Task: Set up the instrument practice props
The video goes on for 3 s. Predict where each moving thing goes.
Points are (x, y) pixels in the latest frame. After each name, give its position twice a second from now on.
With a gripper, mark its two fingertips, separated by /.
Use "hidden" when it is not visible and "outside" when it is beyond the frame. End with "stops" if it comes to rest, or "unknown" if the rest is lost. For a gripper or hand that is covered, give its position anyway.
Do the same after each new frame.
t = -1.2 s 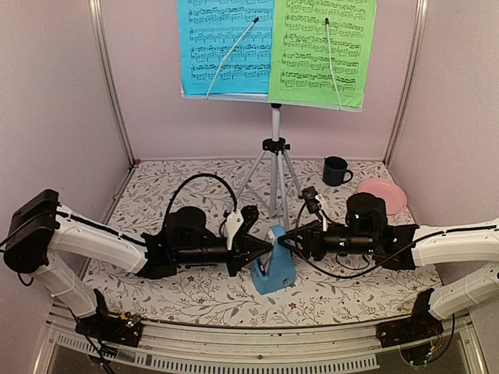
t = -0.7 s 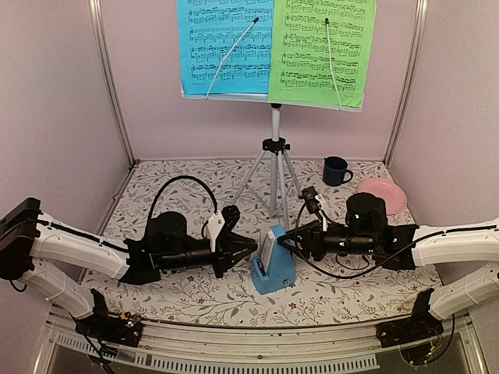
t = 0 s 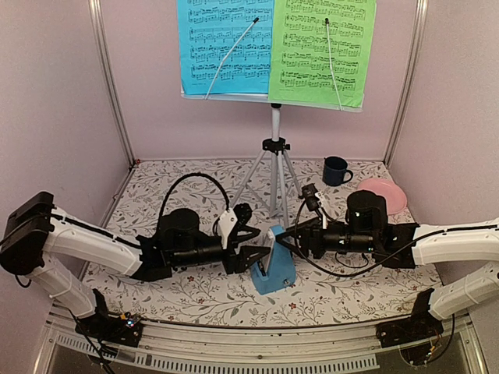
robot's left gripper: (260, 233)/(269, 250) (248, 220)/(259, 232) (235, 208)/(247, 215) (185, 154)/(200, 158) (155, 164)/(176, 163) (157, 207)/(179, 203) (158, 226)/(180, 219)
robot's right gripper: (277, 238)/(287, 232) (277, 237)/(288, 230) (280, 235)/(291, 228) (296, 216)/(313, 206) (329, 189)/(348, 185) (341, 212)/(362, 218) (339, 222)/(360, 229)

